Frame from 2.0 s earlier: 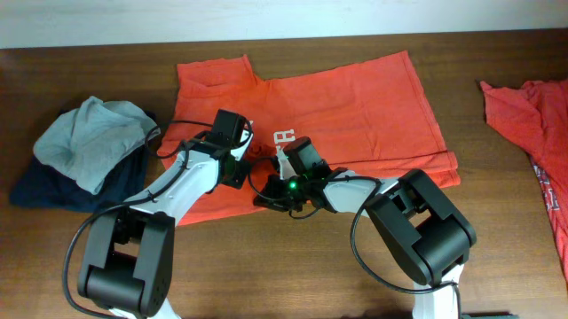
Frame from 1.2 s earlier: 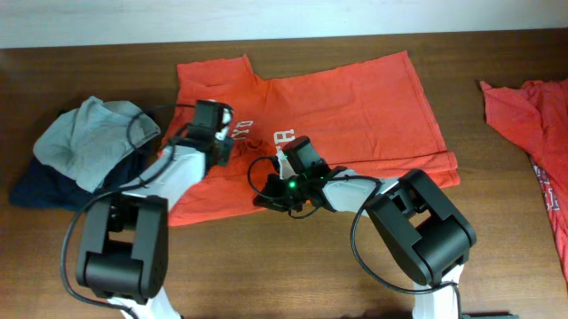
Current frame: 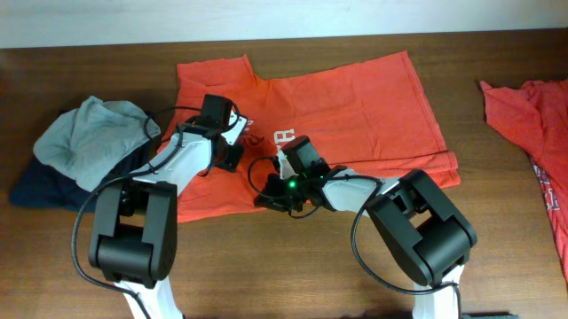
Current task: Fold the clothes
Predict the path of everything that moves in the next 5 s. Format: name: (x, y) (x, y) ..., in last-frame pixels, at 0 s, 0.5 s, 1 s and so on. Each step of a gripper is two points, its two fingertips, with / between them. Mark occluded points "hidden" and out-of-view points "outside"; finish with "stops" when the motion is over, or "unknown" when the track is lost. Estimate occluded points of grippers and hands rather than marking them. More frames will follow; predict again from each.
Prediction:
robot's left gripper: (225, 155)/(225, 155) (208, 126)/(209, 126) (211, 149)/(222, 153) (215, 157)/(227, 162) (220, 154)/(220, 154) (215, 121)/(219, 123) (178, 136)/(216, 149) (192, 173)/(230, 179) (188, 197)/(188, 197) (180, 195)/(181, 195) (180, 196)/(181, 195)
robot's right gripper: (256, 203)/(257, 203) (258, 203)/(258, 203) (258, 203)/(259, 203) (258, 203)/(259, 203) (258, 203)/(259, 203) (258, 203)/(259, 203) (263, 197)/(270, 199) (382, 146)/(396, 154) (427, 155)/(442, 168) (417, 177)/(431, 191) (423, 178)/(426, 181)

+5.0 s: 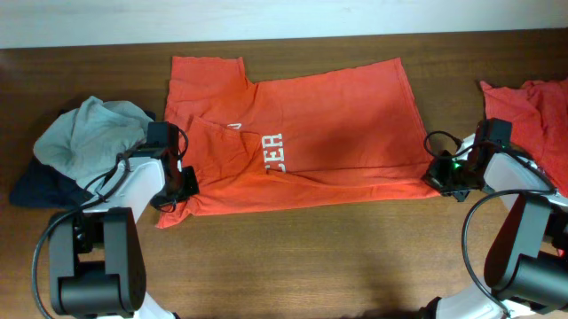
robot's left gripper: (180, 196)/(181, 195) (180, 196)/(181, 196) (180, 196)/(181, 196) (201, 174)/(207, 175) (247, 179)/(247, 179) (245, 185)/(245, 185) (245, 185)/(245, 185) (240, 180)/(248, 183) (218, 183)/(229, 186) (193, 169)/(211, 172) (193, 187)/(227, 188)
robot's right gripper: (423, 178)/(426, 181) (422, 148)/(422, 148) (419, 142)/(431, 153) (412, 165)/(412, 166) (351, 167)/(353, 167) (332, 177)/(334, 177) (334, 148)/(336, 147) (382, 176)/(387, 177) (402, 190)/(408, 192) (396, 177)/(408, 182) (405, 186)/(433, 202)

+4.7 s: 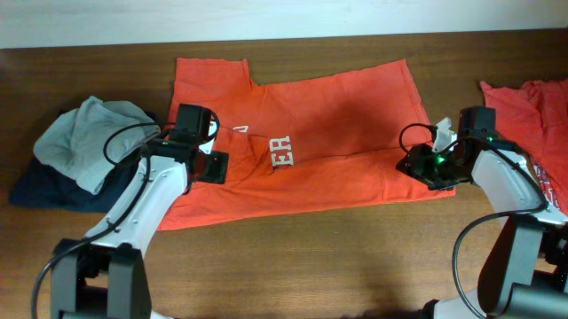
orange T-shirt with white lettering: (294, 144) (294, 144) (294, 144) (296, 147) (300, 156) (304, 166) (307, 171) stops
robot's left gripper: (185, 164)/(218, 169) (195, 203)/(230, 201) (212, 198)/(212, 198) (212, 199)/(212, 199) (210, 229)/(210, 229) (195, 138)/(222, 137) (207, 76)/(232, 82) (195, 70)/(218, 76) (212, 80)/(212, 80) (214, 83)/(214, 83) (223, 94)/(223, 94)
robot's right gripper: (398, 167)/(413, 175) (409, 188)/(439, 205) (426, 182)/(426, 182) (423, 191)/(423, 191) (467, 230)/(467, 230) (438, 124)/(449, 131) (409, 130)/(420, 135) (409, 139)/(421, 144) (419, 109)/(431, 113) (430, 95)/(442, 98) (424, 96)/(437, 100)

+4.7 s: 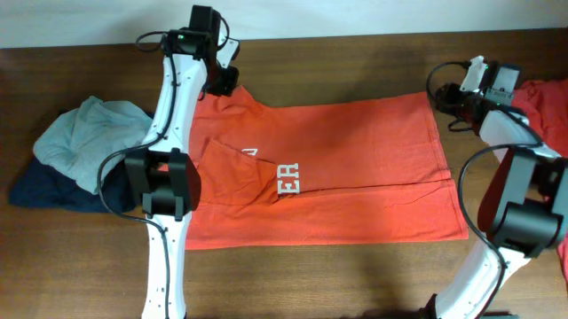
orange T-shirt with white lettering: (307, 173) (307, 173) (307, 173) (307, 174) (306, 176) (306, 179) (306, 183) stops
robot's left gripper: (223, 89)/(223, 89) (222, 94)/(222, 94) (221, 96)/(221, 96) (214, 99)/(214, 99) (212, 104)/(212, 104) (202, 107)/(202, 107) (200, 108)/(200, 108) (208, 85)/(225, 90) (236, 99)/(253, 106) (238, 111)/(239, 112) (227, 111)/(227, 111)
robot's right gripper: (435, 93)/(448, 97) (420, 96)/(433, 99) (414, 95)/(423, 97) (418, 102)/(418, 102) (416, 132)/(416, 133) (435, 152)/(435, 152) (435, 165)/(441, 168) (428, 159)/(441, 165) (414, 155)/(427, 160) (408, 155)/(421, 159) (408, 154)/(422, 158)

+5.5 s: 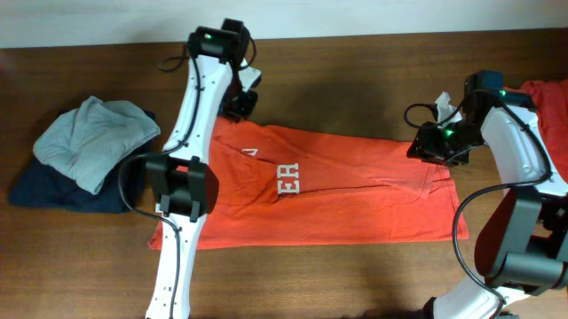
robot's left gripper: (238, 123)/(238, 123) (226, 156)/(226, 156) (221, 182)/(223, 183) (177, 142)/(196, 144) (184, 144)/(205, 144) (191, 161)/(191, 161) (182, 176)/(182, 176) (168, 181)/(179, 182) (173, 163)/(193, 164) (201, 182)/(201, 182) (199, 182)/(202, 182)
robot's right gripper: (408, 154)/(422, 158) (408, 154)/(422, 158) (408, 154)/(422, 158) (408, 154)/(422, 158) (408, 153)/(422, 157) (408, 153)/(422, 157) (408, 153)/(422, 157) (408, 153)/(422, 157) (408, 153)/(422, 157) (407, 150)/(423, 154) (403, 189)/(421, 198)

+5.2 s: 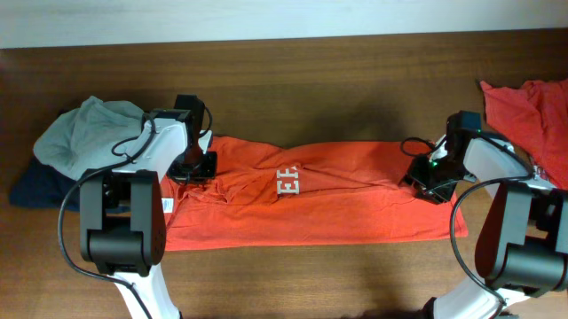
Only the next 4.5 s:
robot's left gripper: (199, 182)/(202, 182) (199, 182)/(202, 182) (201, 182)/(201, 182) (192, 187)/(206, 187) (230, 182)/(247, 188) (234, 191)/(234, 191) (223, 194)/(233, 197) (213, 166)/(228, 171) (209, 183)/(223, 186) (209, 183)/(223, 186)
robot's right gripper: (400, 185)/(416, 196) (407, 187)/(410, 189) (437, 185)/(437, 185) (435, 181)/(435, 181) (432, 179)/(433, 179) (432, 179)/(432, 179) (431, 179)/(433, 180) (430, 171)/(448, 182) (436, 157)/(438, 158) (431, 149)/(431, 149)

